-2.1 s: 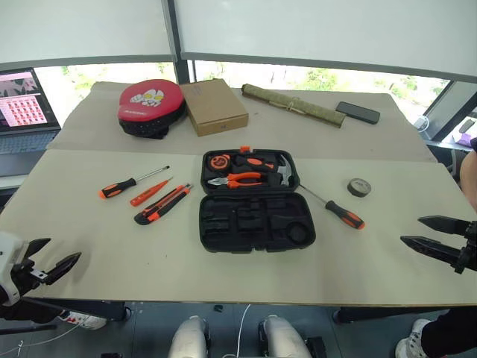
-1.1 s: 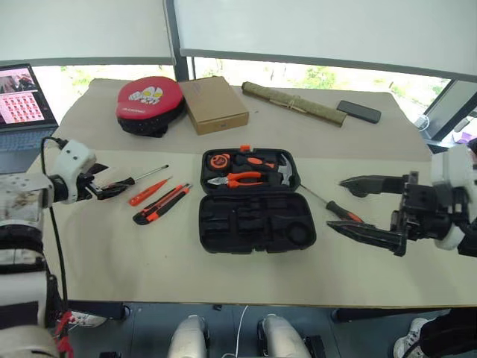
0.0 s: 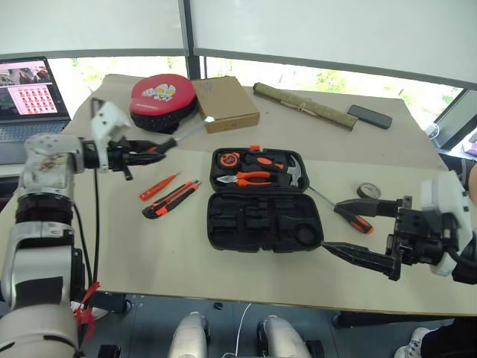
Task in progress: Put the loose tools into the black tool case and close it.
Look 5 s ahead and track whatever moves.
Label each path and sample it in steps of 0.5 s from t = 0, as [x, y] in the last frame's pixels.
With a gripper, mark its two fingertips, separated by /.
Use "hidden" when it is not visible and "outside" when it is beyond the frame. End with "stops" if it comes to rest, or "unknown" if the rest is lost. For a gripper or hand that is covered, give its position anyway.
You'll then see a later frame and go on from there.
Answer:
flathead screwdriver: [169, 144] [243, 197] [247, 198] [249, 201] [250, 202] stops
left gripper: [160, 145]/[165, 156] [226, 193]/[229, 203] [234, 195]/[236, 203] [240, 191]/[242, 208] [242, 192]/[244, 206] [246, 198]/[246, 206] [244, 195]/[244, 203] [240, 188]/[239, 204] [236, 181]/[234, 206] [228, 181]/[224, 215] [230, 194]/[225, 229]
right gripper: [335, 204]/[321, 244] [350, 202]/[331, 233] [353, 201]/[330, 229] [353, 201]/[329, 227] [351, 200]/[327, 227] [349, 200]/[325, 227] [356, 206]/[332, 232] [398, 227]/[369, 248] [439, 249]/[407, 265] [453, 259]/[423, 273] [372, 217]/[352, 233]

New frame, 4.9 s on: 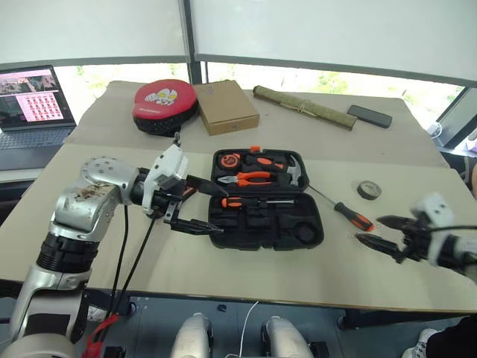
Phillips screwdriver: [344, 212] [344, 205] [384, 225] [299, 208] [279, 206] [280, 206] [277, 204] [274, 204] [276, 208] stops
left gripper: [229, 195]/[224, 230] [234, 189]/[230, 225] [221, 199]/[218, 236] [219, 198]/[215, 233] [219, 198]/[216, 234] [218, 195]/[216, 231] [218, 189]/[217, 225] stops
right gripper: [376, 219]/[355, 236] [355, 213]/[341, 222] [399, 235]/[385, 242] [314, 204]/[313, 219] [291, 197]/[294, 216] [289, 196]/[289, 217] [291, 199]/[289, 213] [285, 201]/[284, 211] [289, 204]/[289, 210] [282, 200]/[281, 206] [274, 197]/[274, 202]

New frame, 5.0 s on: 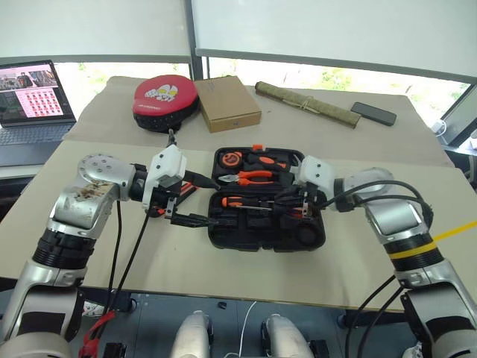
orange voltage tester pen: hidden hidden hidden [158, 187] [158, 186] [159, 186] [161, 168] [219, 197] [236, 212] [237, 215] [234, 216]
left gripper: [221, 187]/[218, 222] [191, 194]/[196, 226] [154, 203]/[167, 231] [114, 212]/[134, 234] [133, 196]/[148, 215] [152, 180]/[162, 196] [155, 164]/[161, 174] [210, 194]/[213, 202] [226, 207]/[228, 217] [228, 210]/[230, 221] [225, 209]/[225, 224]
right gripper: [274, 197]/[274, 202] [277, 189]/[273, 201] [281, 178]/[274, 198] [284, 171]/[271, 206] [288, 179]/[270, 212] [291, 187]/[269, 219] [302, 212]/[283, 248] [308, 229]/[289, 263] [306, 228]/[286, 260] [307, 220]/[285, 250] [307, 217]/[284, 245]

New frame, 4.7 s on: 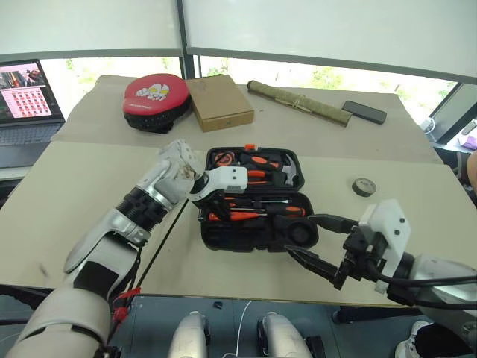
orange and black utility knife: hidden [171, 199] [171, 199] [171, 199] [171, 199] [171, 199] [171, 199] [171, 199] [171, 199] [175, 196] [183, 189]
left gripper: [227, 210]/[229, 222] [224, 209]/[222, 226] [230, 207]/[229, 218] [238, 209]/[238, 214] [237, 212]/[237, 216] [233, 212]/[233, 216] [210, 201]/[210, 206] [150, 191]/[157, 202] [130, 192]/[142, 212] [169, 181]/[175, 201] [180, 178]/[183, 196]
right gripper: [307, 217]/[284, 246] [307, 217]/[283, 245] [309, 216]/[285, 243] [311, 213]/[287, 240] [312, 211]/[288, 237] [311, 208]/[287, 234] [303, 203]/[282, 230] [285, 197]/[271, 227] [275, 200]/[263, 234] [278, 207]/[264, 242] [287, 210]/[271, 243]

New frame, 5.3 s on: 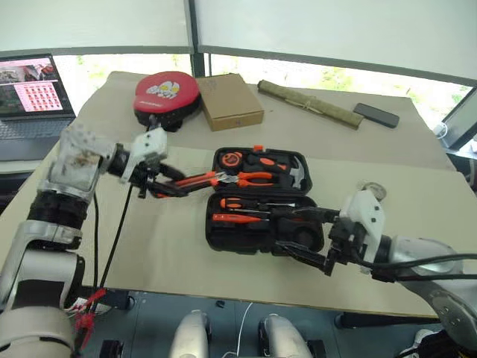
orange and black utility knife: [188, 184] [230, 224] [249, 233] [251, 236] stops
roll of black tape: [372, 192] [372, 192] [372, 192] [372, 192] [372, 192] [372, 192] [372, 192] [369, 190] [369, 190] [367, 189] [357, 187]
left gripper: [186, 176]/[188, 193] [225, 215]/[224, 235] [242, 223]/[242, 242] [245, 218]/[246, 240] [242, 214]/[242, 236] [239, 230]/[238, 236] [241, 227]/[241, 232] [233, 156]/[236, 188] [245, 171]/[245, 207] stops
right gripper: [292, 211]/[275, 243] [305, 219]/[286, 251] [307, 222]/[287, 254] [308, 222]/[287, 252] [307, 222]/[286, 251] [309, 222]/[288, 253] [316, 223]/[294, 252] [429, 227]/[394, 239] [383, 183]/[355, 196] [367, 183]/[351, 194] [356, 184]/[347, 191]

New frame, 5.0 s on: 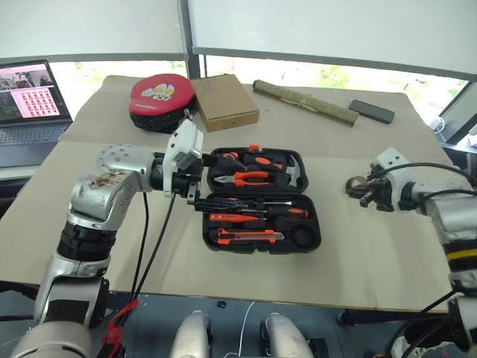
flathead screwdriver: [250, 204] [250, 204] [250, 204] [250, 204] [250, 204] [253, 213] [251, 230] [249, 228] [249, 228] [249, 228] [250, 213]
Phillips screwdriver: [271, 213] [271, 213] [271, 213] [271, 213] [271, 213] [275, 224] [274, 242] [271, 240] [271, 240] [271, 240] [271, 225]
orange voltage tester pen: [236, 218] [236, 218] [236, 218] [236, 218] [236, 218] [238, 230] [234, 246] [231, 245] [231, 245] [231, 245] [232, 227]
orange and black utility knife: [252, 236] [252, 236] [252, 236] [252, 236] [252, 236] [250, 250] [244, 268] [242, 267] [242, 267] [242, 267] [242, 247]
roll of black tape: [357, 187] [300, 234] [309, 234] [305, 235] [304, 236] [309, 251] [307, 274] [304, 271] [304, 271] [304, 271] [300, 256]
black tool case: [262, 201] [262, 201] [262, 201] [262, 201] [262, 201] [265, 212] [262, 229] [259, 227] [259, 227] [260, 224] [263, 204]
left gripper: [247, 169]/[248, 207] [244, 199]/[237, 236] [245, 197]/[239, 235] [215, 181]/[221, 211] [198, 205]/[198, 208] [204, 218]/[203, 222] [199, 232]/[198, 236] [203, 182]/[202, 185] [207, 186]/[207, 189] [209, 186]/[209, 189] [212, 170]/[211, 175]
right gripper: [356, 184]/[347, 191] [302, 235]/[291, 248] [309, 233]/[302, 247] [328, 202]/[319, 217] [320, 204]/[319, 207] [322, 216]/[321, 219] [325, 245]/[324, 249] [323, 201]/[322, 204] [311, 198]/[311, 201] [309, 194]/[309, 198] [321, 186]/[320, 191]

